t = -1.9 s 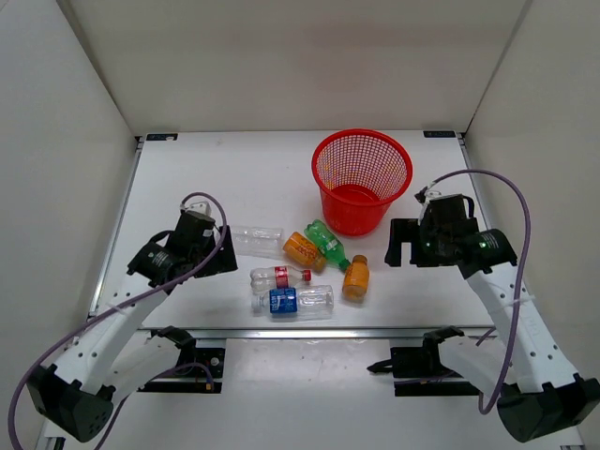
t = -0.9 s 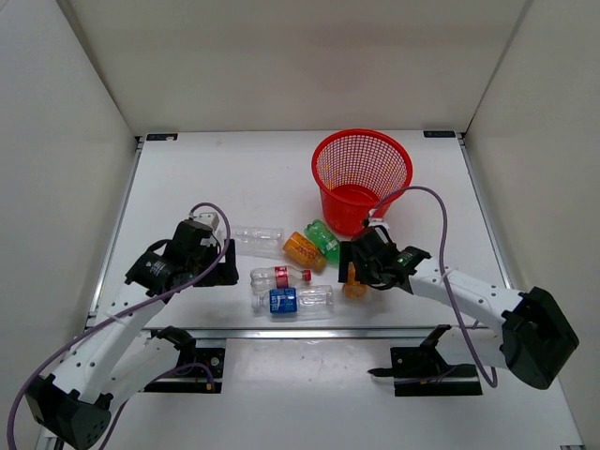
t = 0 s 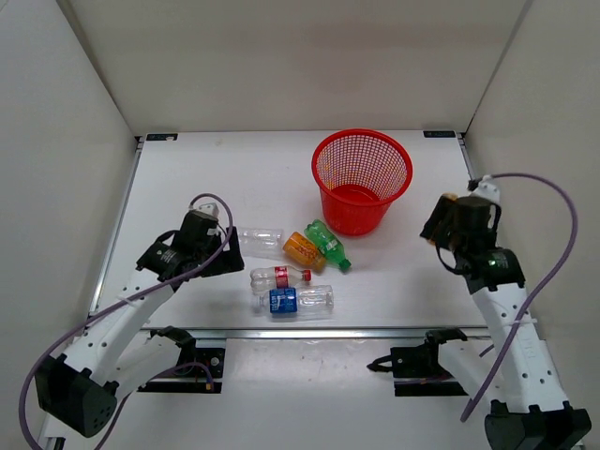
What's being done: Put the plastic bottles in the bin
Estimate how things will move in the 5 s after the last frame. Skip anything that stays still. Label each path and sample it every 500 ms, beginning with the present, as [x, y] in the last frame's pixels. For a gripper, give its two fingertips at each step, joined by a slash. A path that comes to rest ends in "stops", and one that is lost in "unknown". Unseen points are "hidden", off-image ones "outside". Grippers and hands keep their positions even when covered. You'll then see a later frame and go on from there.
orange juice bottle: [441, 219] [370, 147] [345, 190] [340, 196] [340, 196] [340, 196] [342, 195] [346, 192] stops
clear unlabeled bottle: [250, 241] [250, 241] [251, 241] [251, 239] [256, 225] [301, 127] [352, 165] [363, 178] stops
green soda bottle: [327, 244] [327, 244] [327, 244] [327, 244] [327, 244] [327, 244] [327, 244] [327, 244] [327, 244] [322, 239] [313, 222]
orange juice bottle with printed label: [305, 251] [305, 251] [305, 251] [305, 251] [305, 251] [305, 251] [305, 251] [305, 251] [305, 251] [298, 257] [292, 265]
clear bottle with blue label: [293, 301] [293, 301] [293, 301] [293, 301] [293, 301] [293, 301] [293, 301] [293, 301] [293, 301] [294, 311] [294, 322]
clear bottle with red label: [279, 278] [279, 278] [279, 278] [279, 278] [279, 278] [279, 278] [279, 278] [279, 278] [279, 278] [270, 283] [259, 291]
robot's left gripper: [210, 268]/[241, 263] [220, 264]/[239, 244] [227, 256]/[242, 232] [233, 245]/[248, 223] [237, 228]/[252, 212] [267, 114]/[289, 103] [335, 133]/[365, 135] [285, 165]/[316, 170] [209, 259]/[240, 255] [211, 263]/[242, 258] [214, 262]/[244, 258]
robot's right gripper: [427, 225]/[449, 233] [365, 156]/[386, 154] [355, 158]/[391, 153] [405, 162]/[447, 164] [444, 204]/[486, 213] [444, 236]/[485, 247] [414, 246]/[454, 244] [350, 271]/[376, 252] [335, 274]/[355, 258] [335, 269]/[341, 264] [330, 251]/[337, 244]

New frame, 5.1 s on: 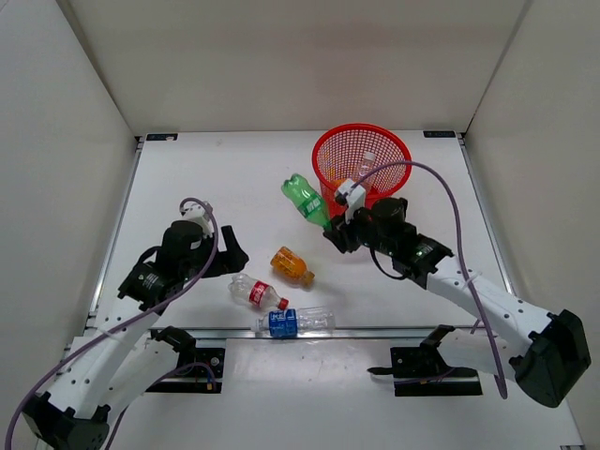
green soda bottle: [307, 202] [355, 139] [369, 197] [370, 195] stops
orange juice bottle with printed label: [292, 266] [294, 264] [300, 261] [304, 263] [325, 191] [350, 124] [343, 180] stops
clear bottle with blue label: [294, 323] [293, 312] [292, 303] [292, 306] [292, 305] [292, 301] [292, 305] [292, 303] [292, 303] [295, 287] [355, 135]
clear bottle with red label: [258, 292] [263, 282] [268, 273] stops
robot's left gripper: [217, 260]/[247, 257] [237, 251]/[266, 248] [270, 246]/[299, 244] [295, 256]/[316, 255] [282, 176]/[306, 172] [339, 118]/[368, 113] [304, 143]/[337, 142] [205, 266]/[232, 254] [205, 283]/[230, 269] [214, 271]/[239, 258] [238, 278]/[263, 266]
robot's right gripper: [325, 231]/[332, 224] [358, 165]/[374, 159] [387, 160]/[427, 156] [430, 205]/[470, 214] [439, 243]/[478, 256] [392, 260]/[428, 260] [353, 285]/[380, 265] [303, 318]/[309, 283] [303, 318]/[304, 293] [306, 307]/[308, 284] [350, 144]/[368, 131]

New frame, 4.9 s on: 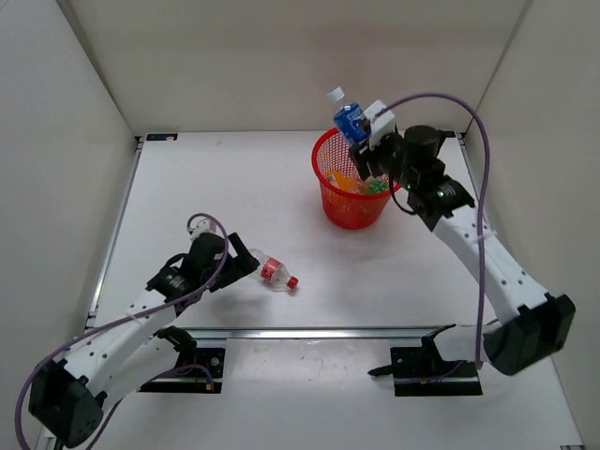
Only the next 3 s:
clear bottle with blue label: [357, 130] [348, 152] [355, 170] stops
clear bottle with red label: [270, 269] [270, 269] [272, 266] [288, 213] [366, 129] [377, 152] [377, 154]
robot's left gripper: [231, 275]/[257, 262] [247, 276]/[272, 262] [255, 266]/[281, 254] [274, 219]/[295, 213] [352, 90]/[380, 85] [346, 141]/[377, 142] [184, 214]/[216, 202]
robot's right gripper: [350, 154]/[368, 139] [342, 162]/[372, 146] [365, 166]/[402, 152] [430, 221]/[469, 226] [418, 249]/[456, 255] [415, 245]/[453, 250] [412, 253]/[449, 260]

